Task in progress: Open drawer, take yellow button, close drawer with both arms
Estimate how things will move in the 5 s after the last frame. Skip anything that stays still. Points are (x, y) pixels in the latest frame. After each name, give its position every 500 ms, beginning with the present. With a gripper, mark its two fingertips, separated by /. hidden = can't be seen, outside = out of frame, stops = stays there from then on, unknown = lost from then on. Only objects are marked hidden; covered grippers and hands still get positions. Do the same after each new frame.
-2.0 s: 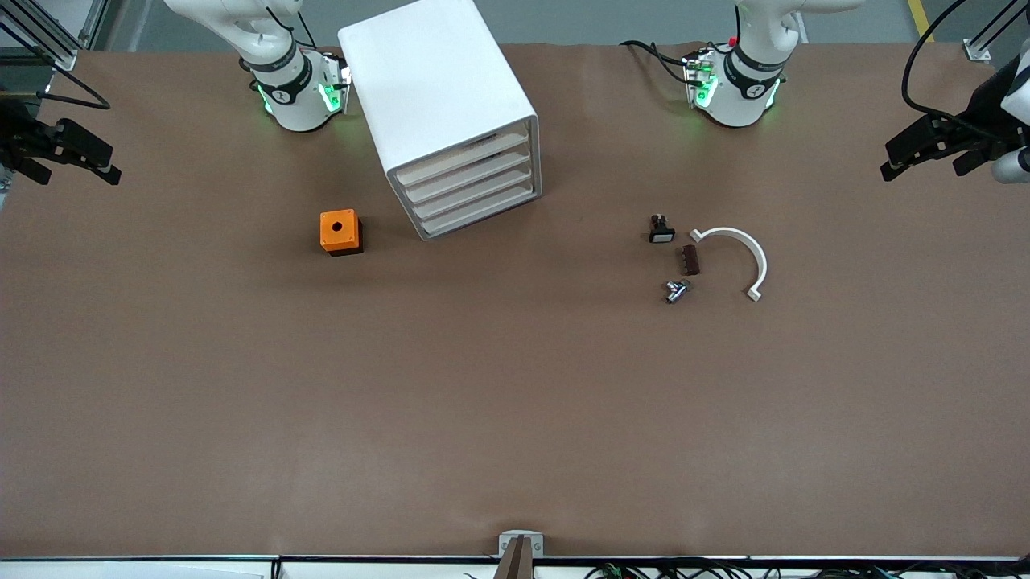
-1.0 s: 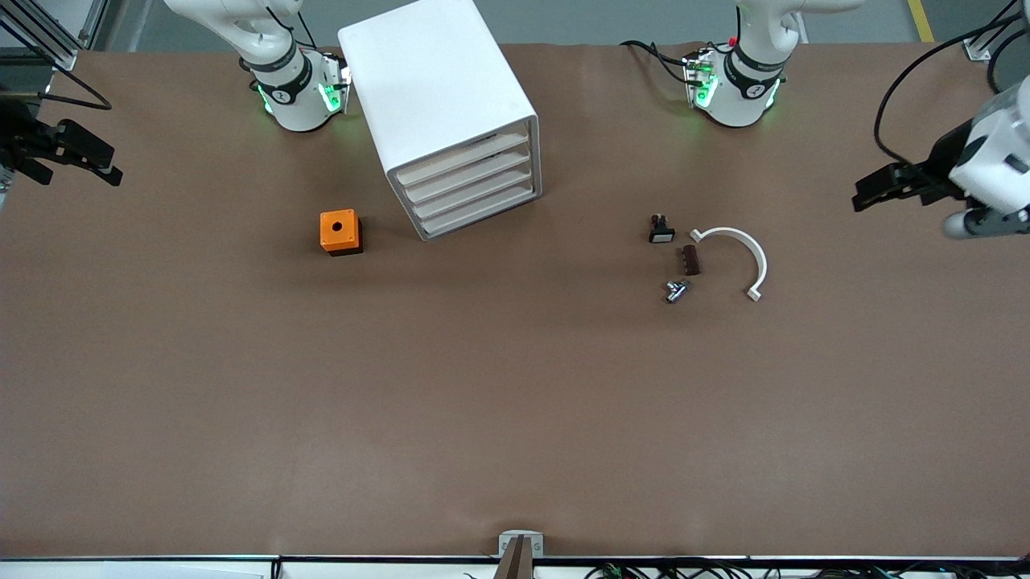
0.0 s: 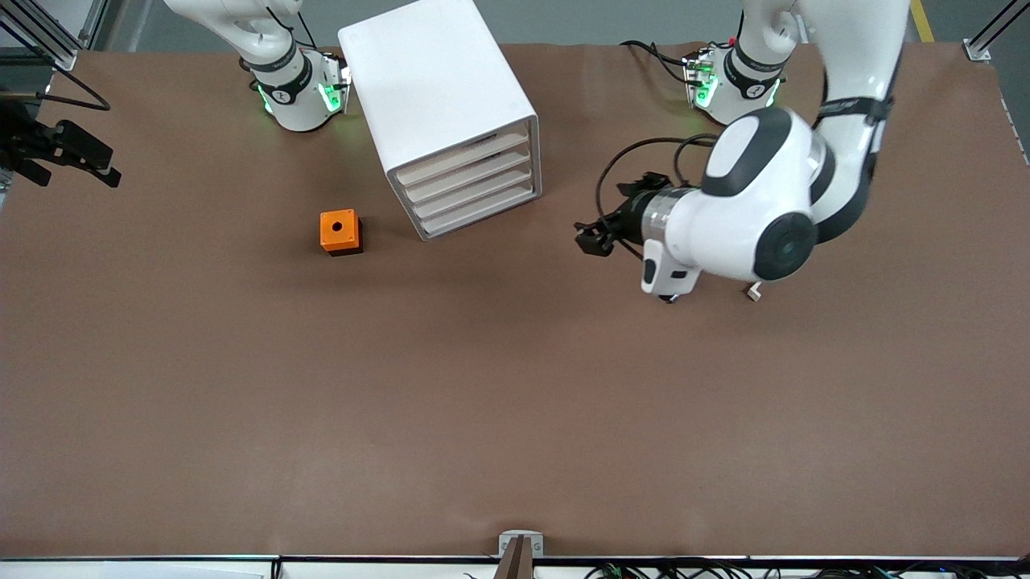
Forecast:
white top drawer: (446, 114) (446, 114) (446, 114) (446, 114) (446, 114) (446, 114) (446, 114) (446, 114) (458, 139) (464, 154) (470, 168)
yellow push button with black body: hidden hidden hidden hidden hidden hidden hidden hidden (488, 154) (493, 167) (500, 181)
robot's left gripper: (577, 227)/(615, 190) (527, 204)/(543, 157) (529, 181)/(532, 144) (531, 174)/(531, 156) (522, 166)/(522, 150) (509, 150)/(509, 134) (502, 131)/(501, 121) (502, 128)/(502, 125) (514, 149)/(513, 146) (532, 186)/(532, 183) (538, 196)/(538, 191)
robot's right gripper: (51, 181)/(116, 182) (51, 181)/(116, 182) (51, 181)/(116, 181) (51, 181)/(116, 181) (43, 179)/(109, 180) (54, 191)/(118, 192) (83, 226)/(143, 227) (89, 234)/(147, 236) (131, 227)/(187, 238) (215, 208)/(264, 230) (289, 178)/(335, 209)

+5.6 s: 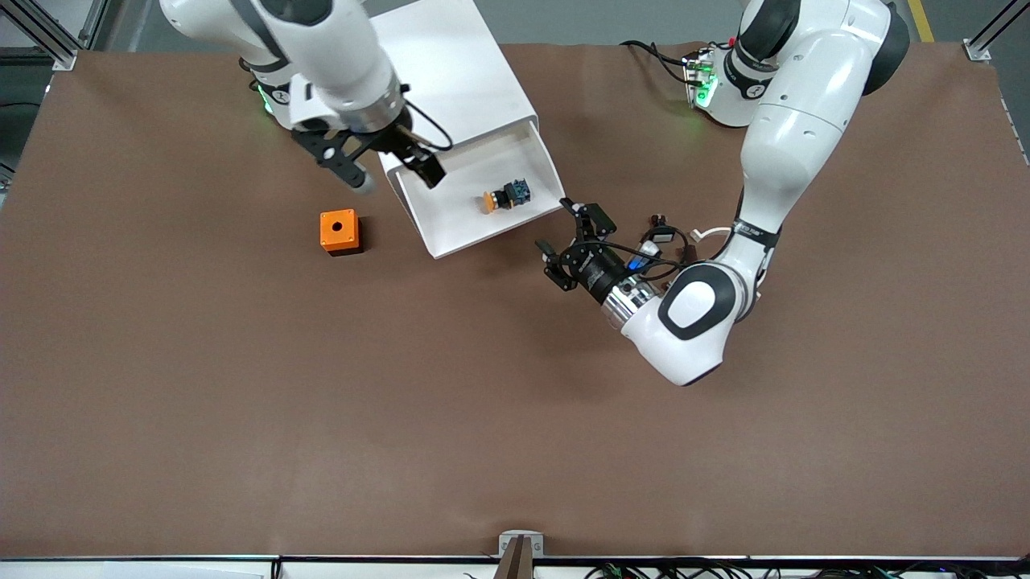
robot's left gripper: (539, 237)/(560, 200) (555, 267)/(587, 227) (580, 297)/(616, 262) (586, 314)/(625, 285) (586, 327)/(629, 303) (580, 326)/(624, 303) (574, 323)/(619, 301) stops
robot's right gripper: (390, 151)/(431, 183) (456, 147)/(491, 180) (483, 156)/(515, 189) (485, 160)/(513, 195) (490, 168)/(516, 205) (494, 173)/(519, 210) (497, 175)/(521, 213) (497, 176)/(521, 214) (502, 184)/(518, 210) stops

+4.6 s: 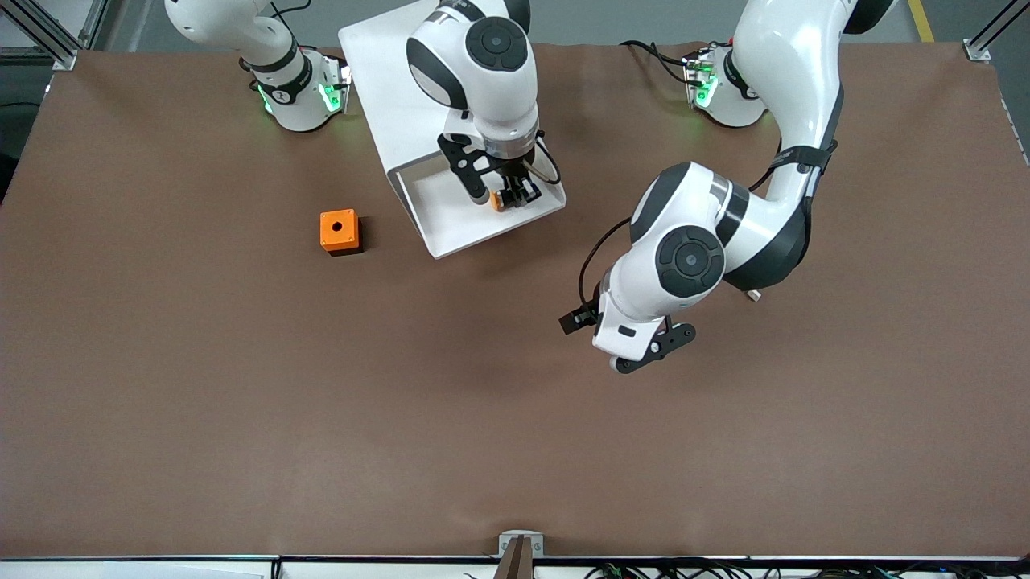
white top drawer: (476, 183) (476, 183) (476, 183) (476, 182) (470, 170) (459, 145) (450, 124) (446, 115) stops
yellow push button with black body: (513, 196) (494, 199) (394, 249) (283, 303) (208, 336) (170, 357) (161, 366) (183, 373) (210, 374) (232, 371) (236, 361)
robot's left gripper: (573, 322)/(618, 300) (570, 320)/(615, 298) (539, 298)/(585, 279) (498, 261)/(544, 244) (474, 233)/(518, 217) (457, 209)/(500, 193) (445, 185)/(486, 168) (443, 182)/(484, 164) (458, 205)/(502, 187) (536, 199)/(588, 180) (686, 165)/(744, 154)
robot's right gripper: (511, 186)/(521, 202) (493, 190)/(505, 206) (391, 239)/(410, 252) (284, 289)/(305, 297) (200, 328)/(220, 332) (164, 348)/(182, 349) (152, 362)/(169, 360) (171, 371)/(188, 369) (223, 368)/(240, 368) (225, 366)/(242, 365) (226, 355)/(244, 354)

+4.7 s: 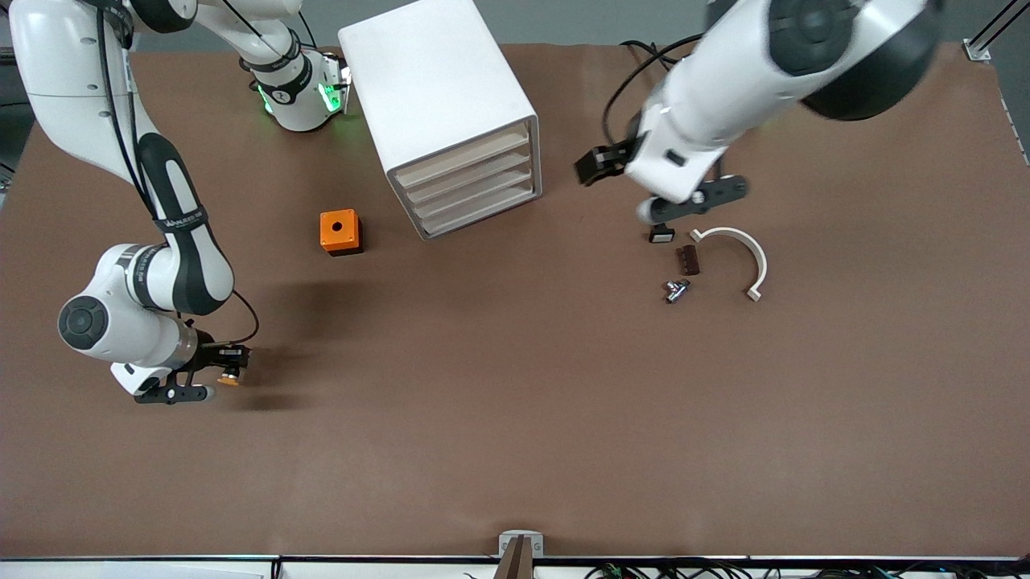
robot's left gripper: (585, 181)/(641, 165) (746, 167)/(805, 157) (830, 182)/(890, 177) (848, 194)/(907, 192) (842, 186)/(897, 184) (886, 190)/(947, 187) (898, 242)/(964, 238) (896, 230)/(962, 226) (893, 213)/(959, 210) stops
robot's right gripper: (224, 362)/(242, 362) (230, 352)/(247, 352) (231, 351)/(248, 349) (225, 351)/(251, 348) (204, 347)/(247, 342) (150, 297)/(200, 294) (112, 250)/(166, 248) (99, 231)/(155, 229) (92, 229)/(149, 228) (44, 213)/(109, 212) (39, 196)/(105, 195)

